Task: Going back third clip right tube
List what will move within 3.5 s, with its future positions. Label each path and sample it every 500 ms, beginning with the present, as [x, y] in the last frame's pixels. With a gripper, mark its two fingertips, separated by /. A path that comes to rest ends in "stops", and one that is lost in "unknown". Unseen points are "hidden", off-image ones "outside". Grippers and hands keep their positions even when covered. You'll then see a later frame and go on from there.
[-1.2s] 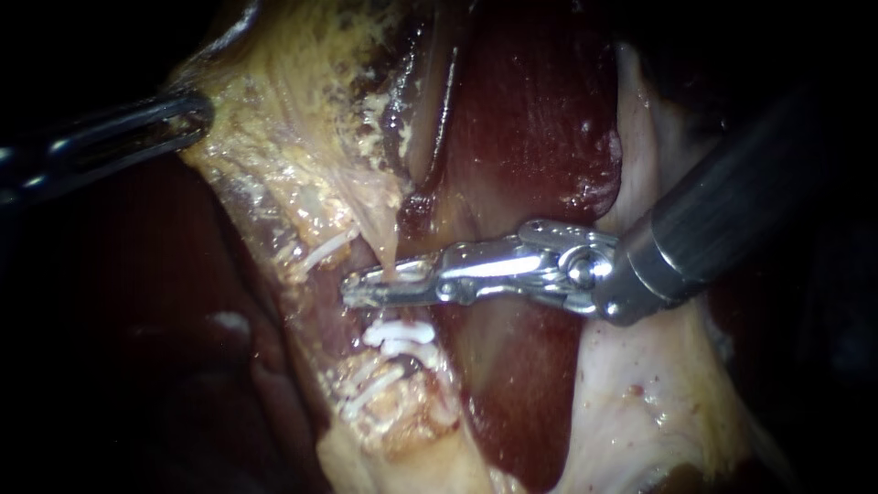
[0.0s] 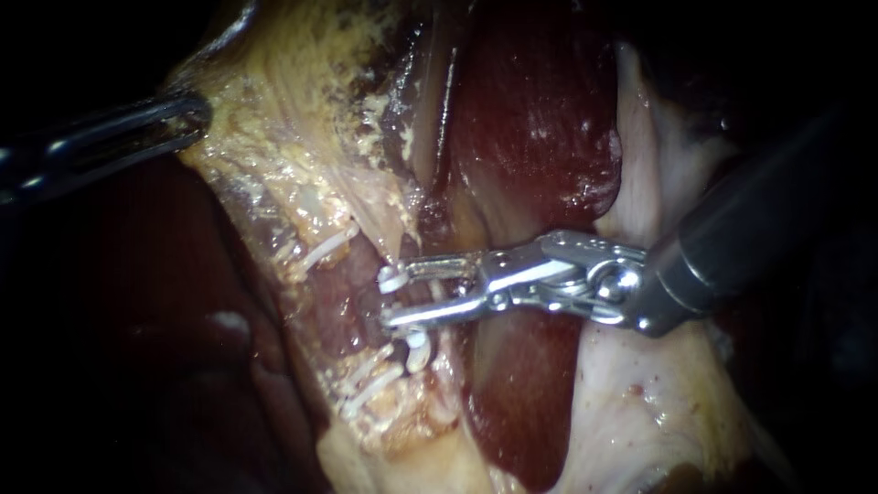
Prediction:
white surgical clip: [392, 284] [387, 278] [381, 279] [382, 278] [382, 278] [392, 277] [417, 276] [435, 277]
yellowish gallbladder: [310, 121] [310, 121] [310, 121] [310, 121] [310, 121] [322, 122] [359, 123] [388, 123]
left gripper: [207, 103]/[209, 121] [207, 103]/[209, 121] [207, 104]/[209, 122] [207, 105]/[209, 123] [207, 105]/[209, 123] [224, 112]/[226, 131] [291, 127]/[293, 147] [354, 133]/[357, 152]
right gripper: [387, 270]/[383, 320] [396, 273]/[383, 334] [362, 285]/[343, 346] [412, 263]/[402, 332] [462, 240]/[461, 318] [502, 223]/[509, 309] [517, 217]/[527, 309] [516, 218]/[527, 312]

